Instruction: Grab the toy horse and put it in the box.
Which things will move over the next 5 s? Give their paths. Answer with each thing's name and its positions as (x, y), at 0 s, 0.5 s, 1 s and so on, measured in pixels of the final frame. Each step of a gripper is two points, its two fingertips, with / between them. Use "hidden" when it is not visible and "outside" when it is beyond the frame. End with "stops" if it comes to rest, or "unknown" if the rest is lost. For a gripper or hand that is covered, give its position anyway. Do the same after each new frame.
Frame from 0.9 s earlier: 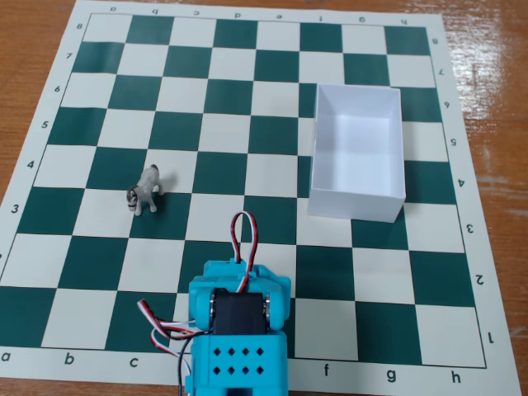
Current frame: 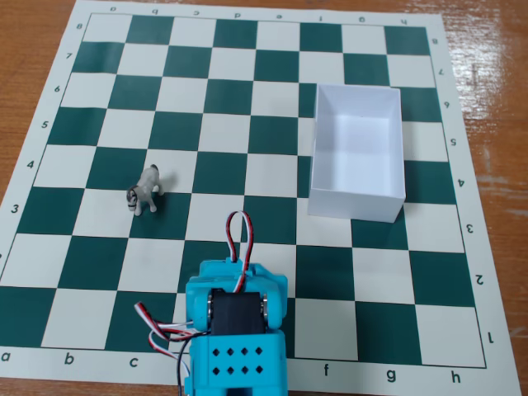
gray toy horse: (145, 189) (145, 189) (145, 189) (145, 189) (145, 189) (145, 189) hidden hidden (205, 155) hidden hidden
gripper: outside outside (244, 374)/(160, 376) (224, 308)/(140, 322) (211, 272)/(133, 291) (206, 263)/(132, 285) (201, 265)/(130, 288) (201, 268)/(197, 269) (228, 274)/(223, 275) (293, 246)/(289, 245) (355, 166)/(351, 165)

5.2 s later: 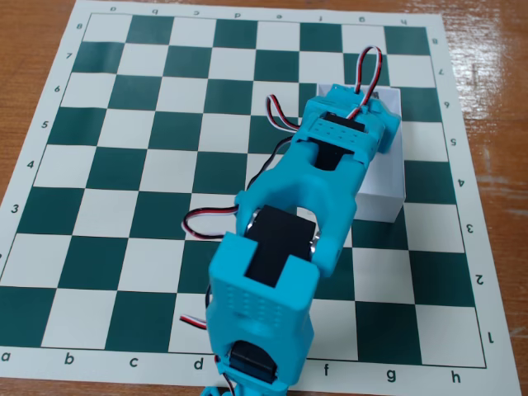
gripper: (359, 158)/(354, 156) (361, 152)/(326, 138) (301, 202)/(260, 192) (257, 374)/(211, 367) outside outside stops

